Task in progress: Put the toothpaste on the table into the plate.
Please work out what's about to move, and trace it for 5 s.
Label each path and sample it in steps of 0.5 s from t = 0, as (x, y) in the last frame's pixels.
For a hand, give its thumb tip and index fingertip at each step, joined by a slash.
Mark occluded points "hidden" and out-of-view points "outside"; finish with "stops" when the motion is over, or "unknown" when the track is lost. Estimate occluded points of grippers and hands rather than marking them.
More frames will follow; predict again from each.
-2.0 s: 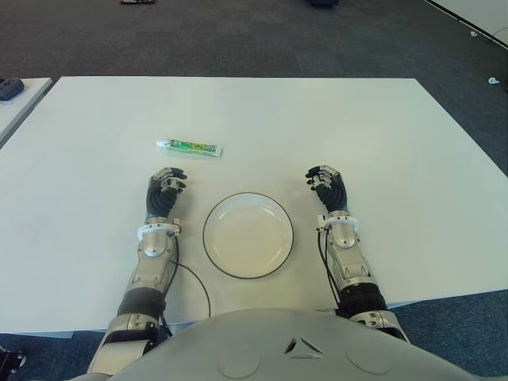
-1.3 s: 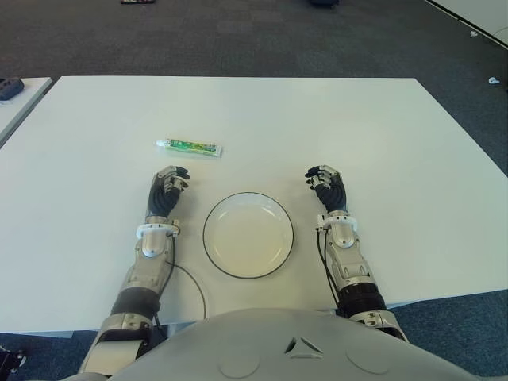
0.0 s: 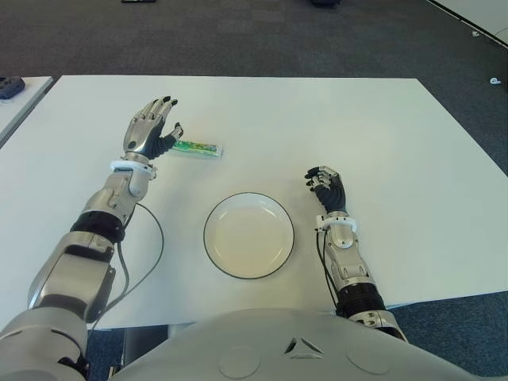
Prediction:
green toothpaste tube: (190, 148) (190, 148) (190, 148) (190, 148) (189, 147) (186, 146) (181, 145) (180, 145) (179, 148) (180, 156) (178, 169)
left robot hand: (178, 124)/(176, 102) (185, 128)/(184, 105) (192, 139)/(194, 117) (192, 155)/(194, 134) (190, 165)/(192, 145) (188, 162)/(187, 144) (185, 159)/(183, 145) (186, 158)/(182, 145) (185, 156)/(181, 144) (182, 152)/(181, 146) (181, 152)/(180, 147)

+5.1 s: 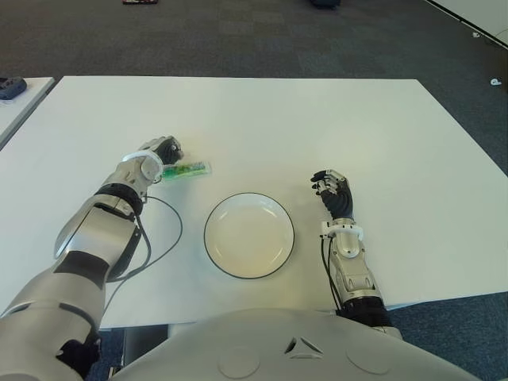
green toothpaste tube: (178, 171) (173, 178) stops
left robot hand: (181, 152)/(179, 147) (181, 151)/(180, 147) (181, 150)/(181, 147) (180, 150)/(181, 145) (178, 148)/(180, 135) (177, 152)/(181, 137) (178, 158)/(184, 145) (179, 176)/(186, 162) (180, 183)/(188, 168) (182, 185)/(189, 169) (185, 184)/(191, 167)

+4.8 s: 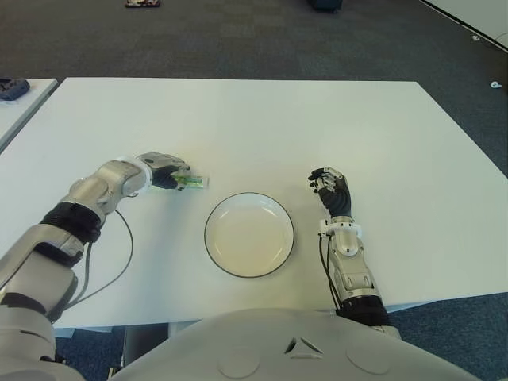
green toothpaste tube: (171, 180) (171, 178) (171, 178) (171, 178) (171, 178) (168, 177) (166, 178) (165, 178) (165, 178) (168, 177) (182, 165)
left robot hand: (183, 187)/(190, 169) (188, 179)/(192, 162) (190, 176)/(193, 160) (190, 177)/(193, 160) (188, 177)/(192, 160) (184, 176)/(190, 161) (181, 173)/(188, 160) (179, 172)/(188, 160) (179, 172)/(188, 160) (183, 170)/(191, 158) (193, 159)/(201, 143)

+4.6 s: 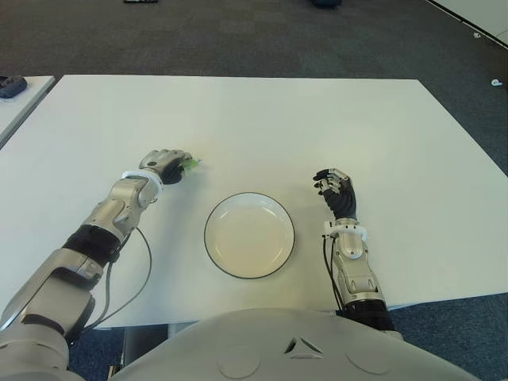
green toothpaste tube: (169, 177) (186, 162) (202, 148) (227, 156) (242, 199) (248, 232) (251, 248) (251, 247) (252, 244) stops
left robot hand: (183, 169)/(191, 158) (196, 156)/(204, 140) (208, 143)/(216, 122) (232, 154)/(242, 129) (252, 207)/(272, 190) (252, 233)/(275, 226) (254, 243)/(271, 240) (251, 241)/(268, 239) (258, 239)/(279, 223) (260, 207)/(275, 156) (248, 154)/(235, 98)

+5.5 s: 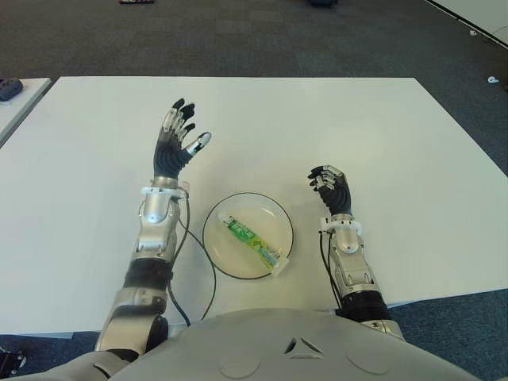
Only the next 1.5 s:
left robot hand: (210, 134)/(183, 100) (199, 151)/(179, 128) (195, 161)/(185, 141) (198, 171)/(194, 151)

